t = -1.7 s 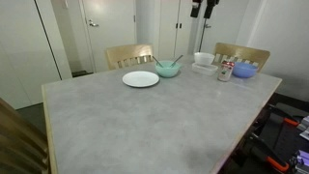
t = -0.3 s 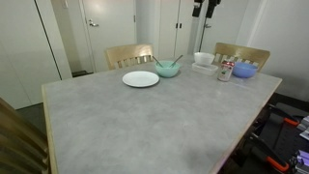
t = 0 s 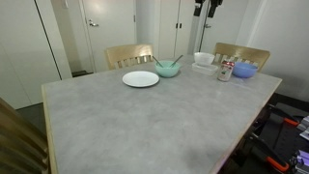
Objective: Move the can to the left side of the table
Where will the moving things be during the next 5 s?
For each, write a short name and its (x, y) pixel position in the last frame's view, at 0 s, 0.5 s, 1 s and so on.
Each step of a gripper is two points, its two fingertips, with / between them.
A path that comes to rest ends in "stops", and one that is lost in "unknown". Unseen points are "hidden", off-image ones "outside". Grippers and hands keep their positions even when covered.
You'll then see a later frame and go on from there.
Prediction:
gripper: (209, 17)/(197, 16) (210, 22)/(197, 21) (216, 28)/(203, 29) (226, 32)/(212, 33) (233, 40)/(218, 39) (242, 48)/(225, 48) (243, 57)/(226, 56) (239, 60)/(223, 57) (242, 62)/(226, 60) stops

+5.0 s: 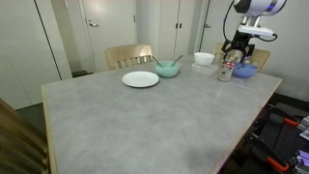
pink and red soda can: (225, 71) (223, 71) (221, 71) (221, 69) (217, 65) (207, 62) (204, 64) (206, 66) (206, 67) (192, 75) (159, 90)
gripper: (241, 63)/(225, 60) (235, 62)/(219, 59) (230, 64)/(218, 62) (229, 63)/(219, 61) (227, 57)/(216, 57) (212, 52)/(203, 53) (208, 53)/(199, 55) (210, 52)/(201, 56) (210, 53)/(202, 56) (201, 59)/(194, 62) (160, 75)/(153, 82)

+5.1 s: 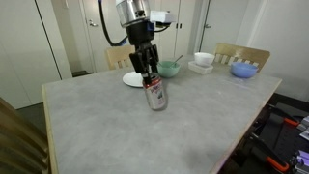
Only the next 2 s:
pink and red soda can: (154, 92) (124, 96) (116, 98) (110, 99) (109, 99)
gripper: (155, 76)/(149, 83) (127, 80)/(118, 84) (114, 85)/(104, 90) (113, 83)/(100, 90) (117, 77)/(104, 84)

